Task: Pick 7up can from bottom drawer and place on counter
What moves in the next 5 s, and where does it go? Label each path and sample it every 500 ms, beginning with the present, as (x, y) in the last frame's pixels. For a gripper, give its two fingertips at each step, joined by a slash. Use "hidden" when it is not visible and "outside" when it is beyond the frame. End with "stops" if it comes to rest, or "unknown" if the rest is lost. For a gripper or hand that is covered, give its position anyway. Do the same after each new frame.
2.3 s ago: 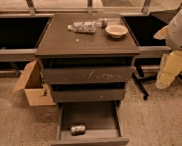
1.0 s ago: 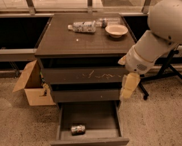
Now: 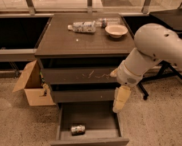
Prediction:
robot gripper: (116, 111)/(111, 75) (116, 120)/(108, 84) (113, 125)/(106, 91) (112, 125)/(104, 92) (108, 128)/(98, 97) (101, 133)/(93, 104) (98, 135)/(90, 107) (96, 135)/(89, 108) (93, 133)/(86, 108) (89, 133)/(83, 110) (85, 134)/(80, 112)

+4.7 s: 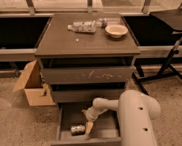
silver 7up can: (78, 129) (78, 129) (77, 129) (75, 128) (74, 128) (75, 124) (76, 123) (75, 120) (75, 117) (78, 111) (81, 106)
robot gripper: (87, 133)/(82, 111) (83, 134)/(79, 112) (80, 134)/(77, 116) (78, 133)/(75, 119) (78, 131)/(76, 120) (80, 127)/(78, 116) (81, 127)/(79, 115) (80, 124)/(78, 112) (80, 120)/(77, 107) (84, 116)/(81, 102) (87, 111)/(85, 96)

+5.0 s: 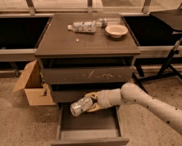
silver 7up can: (81, 106) (83, 99) (83, 92) (82, 77) (82, 68) (77, 57) (75, 41) (68, 36) (63, 29) (59, 27) (57, 29)
robot gripper: (87, 111)/(85, 96) (89, 105)/(86, 89) (88, 98)/(86, 82) (88, 83)/(87, 67) (87, 74)/(86, 58) (84, 63)/(82, 47) (82, 48)/(80, 32) (75, 44)/(75, 27) (69, 38)/(70, 21) (64, 35)/(66, 21) (62, 37)/(65, 23)

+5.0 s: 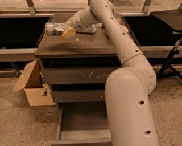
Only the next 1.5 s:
silver 7up can: (57, 29) (58, 33) (61, 36) (61, 34)
robot gripper: (62, 37)/(65, 23) (63, 40)/(66, 27) (65, 42)/(69, 29) (67, 45)/(70, 27)

